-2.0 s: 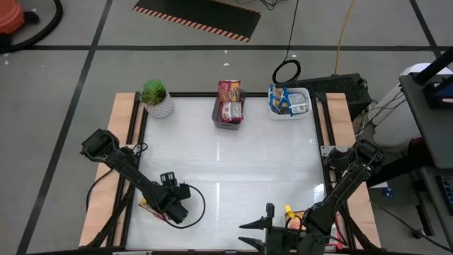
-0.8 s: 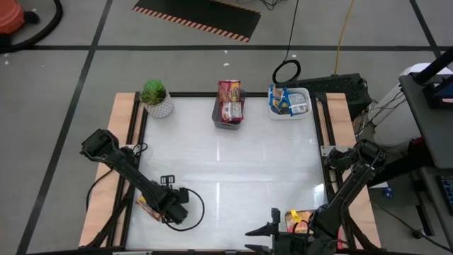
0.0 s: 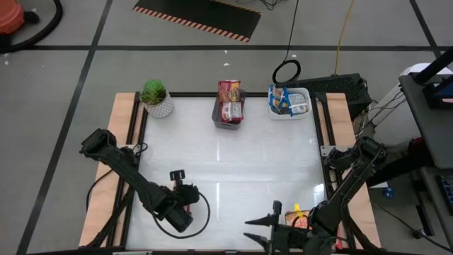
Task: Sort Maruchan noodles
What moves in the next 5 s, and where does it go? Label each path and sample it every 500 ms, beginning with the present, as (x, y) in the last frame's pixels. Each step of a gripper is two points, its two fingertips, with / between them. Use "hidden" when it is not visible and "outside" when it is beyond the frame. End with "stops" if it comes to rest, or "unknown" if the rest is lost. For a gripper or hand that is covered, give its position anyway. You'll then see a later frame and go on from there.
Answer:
dark red Maruchan noodle packet: (177, 201) (195, 183) (199, 162) (200, 149) (205, 147) (211, 148) (213, 147) (213, 148) (212, 149) stops
robot's left gripper: (192, 190)/(192, 190) (204, 171)/(204, 171) (207, 146)/(207, 146) (202, 133)/(202, 133) (211, 132)/(211, 132) (218, 133)/(218, 133) (221, 135)/(221, 135) (221, 138)/(221, 138) (219, 141)/(219, 141) (216, 153)/(217, 154) (216, 151)/(216, 153)
robot's right gripper: (244, 232)/(245, 222) (236, 211)/(239, 202) (225, 189)/(229, 177) (219, 177)/(223, 164) (221, 166)/(227, 154) (218, 162)/(225, 150) (216, 161)/(222, 149) (210, 159)/(216, 148) (212, 154)/(216, 146) stops

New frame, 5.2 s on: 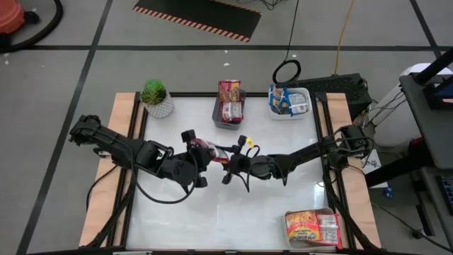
dark red Maruchan noodle packet: (210, 151) (218, 140) (226, 122) (232, 103) (228, 100) (228, 100) (228, 102) (227, 110) stops
robot's left gripper: (214, 150)/(215, 155) (194, 129)/(201, 140) (175, 132)/(183, 141) (172, 144)/(179, 154) (170, 154)/(176, 163) (170, 154)/(176, 163) (170, 153)/(176, 163) (174, 141)/(180, 151) (185, 130)/(190, 140) (199, 124)/(205, 134) (218, 150)/(219, 155)
robot's right gripper: (213, 152)/(215, 146) (218, 145)/(220, 139) (223, 128)/(225, 123) (233, 103)/(235, 98) (227, 102)/(228, 97) (230, 102)/(232, 95) (227, 99)/(230, 91) (232, 115)/(234, 105) (251, 136)/(253, 126) (264, 149)/(266, 139) (268, 158)/(268, 156)

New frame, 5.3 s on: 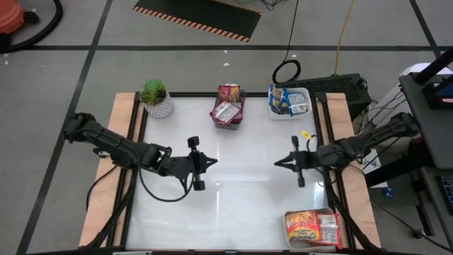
robot's left gripper: (218, 159)/(218, 159) (213, 160)/(213, 160) (205, 157)/(205, 157) (204, 158)/(204, 158) (204, 157)/(204, 158) (204, 156)/(204, 156) (194, 157)/(194, 158) (184, 159)/(184, 159) stops
robot's right gripper: (274, 164)/(274, 164) (281, 175)/(281, 175) (281, 177)/(281, 177) (284, 172)/(284, 172) (289, 178)/(289, 178) (288, 177)/(288, 177) (284, 171)/(284, 171) (287, 169)/(287, 169) (286, 166)/(286, 166) (285, 160)/(285, 160) (284, 157)/(284, 157)

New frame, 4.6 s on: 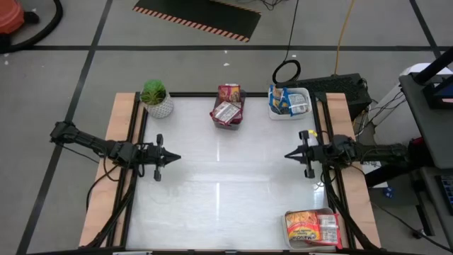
robot's left gripper: (181, 158)/(181, 158) (181, 158)/(181, 159) (181, 158)/(181, 158) (181, 158)/(181, 158) (180, 164)/(180, 164) (180, 164)/(180, 165) (179, 157)/(179, 157) (178, 151)/(178, 152) stops

